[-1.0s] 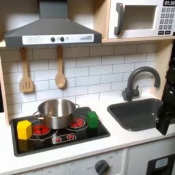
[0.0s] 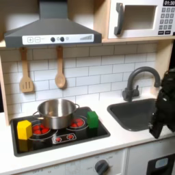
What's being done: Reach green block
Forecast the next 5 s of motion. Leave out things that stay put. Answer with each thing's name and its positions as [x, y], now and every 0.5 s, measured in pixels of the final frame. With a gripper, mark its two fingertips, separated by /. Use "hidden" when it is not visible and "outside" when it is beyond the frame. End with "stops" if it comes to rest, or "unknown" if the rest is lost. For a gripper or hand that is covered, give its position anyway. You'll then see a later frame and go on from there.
gripper: [156, 136]/[170, 130] [137, 129]/[151, 124] [122, 119]/[135, 114] [109, 111]/[121, 106] [97, 107]/[109, 103] [89, 109]/[102, 105] [85, 112]/[98, 108] [83, 116]/[95, 113] [82, 120]/[94, 117] [83, 121]/[95, 118] [83, 121]/[96, 118]

